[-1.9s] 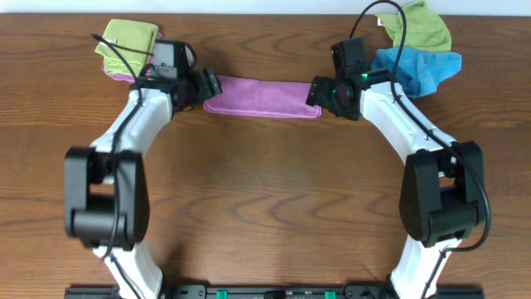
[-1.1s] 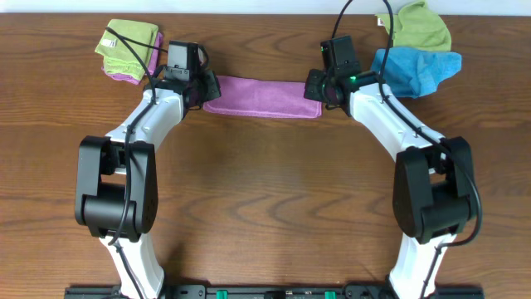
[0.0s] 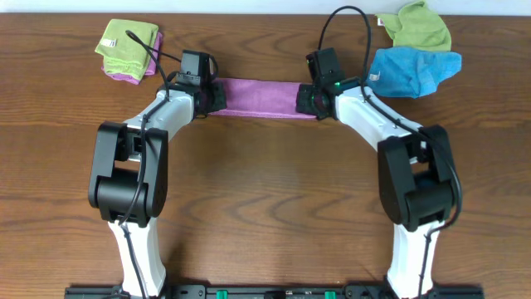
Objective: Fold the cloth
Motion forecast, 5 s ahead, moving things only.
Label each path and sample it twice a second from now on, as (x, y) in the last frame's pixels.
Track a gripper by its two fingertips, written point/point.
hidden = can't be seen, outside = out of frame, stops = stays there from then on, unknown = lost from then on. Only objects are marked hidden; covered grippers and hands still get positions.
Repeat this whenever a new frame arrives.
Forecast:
purple cloth: (262, 99) (262, 117) (261, 128) (261, 128) (261, 128) (260, 129) (279, 132) (299, 136) (287, 139) stops
robot's left gripper: (216, 99)/(216, 99) (214, 124)/(214, 124) (213, 132)/(213, 132) (213, 132)/(214, 132) (213, 132)/(214, 132) (214, 132)/(215, 131) (208, 104)/(208, 104) (191, 89)/(192, 89) (186, 93)/(186, 93) (181, 93)/(182, 93) (182, 102)/(216, 95)
robot's right gripper: (309, 104)/(309, 104) (311, 129)/(311, 129) (312, 139)/(312, 139) (374, 95)/(376, 96) (317, 122)/(339, 131) (297, 129)/(306, 133) (337, 139)/(337, 139) (314, 120)/(314, 120) (284, 139)/(285, 139) (251, 146)/(255, 145) (320, 97)/(320, 97)

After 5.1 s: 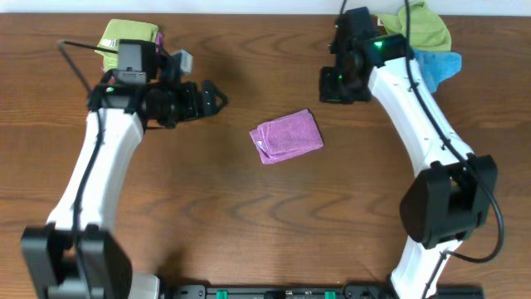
purple cloth: (287, 137) (287, 137) (287, 137) (281, 140) (261, 118) (146, 24) (122, 12) (125, 26) (128, 42) stops
robot's left gripper: (196, 108)/(226, 101) (232, 143)/(251, 137) (251, 151)/(269, 146) (256, 151)/(272, 142) (256, 139)/(256, 139) (119, 1)/(119, 1) (122, 10)/(123, 9) (124, 39)/(124, 39) (121, 78)/(127, 49) (82, 93)/(108, 67) (101, 91)/(152, 90)
robot's right gripper: (331, 97)/(331, 97) (334, 116)/(334, 116) (325, 121)/(325, 121) (301, 127)/(301, 127) (316, 130)/(316, 130) (324, 124)/(324, 124) (312, 126)/(312, 126) (305, 128)/(305, 128) (305, 128)/(305, 128) (317, 118)/(317, 118) (341, 121)/(391, 115)

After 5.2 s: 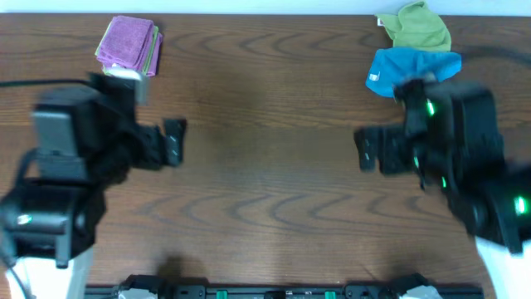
robot's left gripper: (140, 121)/(189, 128) (173, 151)/(215, 159) (167, 152)/(210, 159) (127, 162)/(171, 162) (134, 178)/(176, 178) stops
robot's right gripper: (358, 140)/(410, 134) (358, 178)/(407, 173) (358, 178)/(407, 173) (358, 178)/(406, 172) (358, 178)/(406, 173) (358, 178)/(406, 173) (358, 178)/(406, 173) (385, 178)/(435, 179) (386, 195)/(432, 202) stops

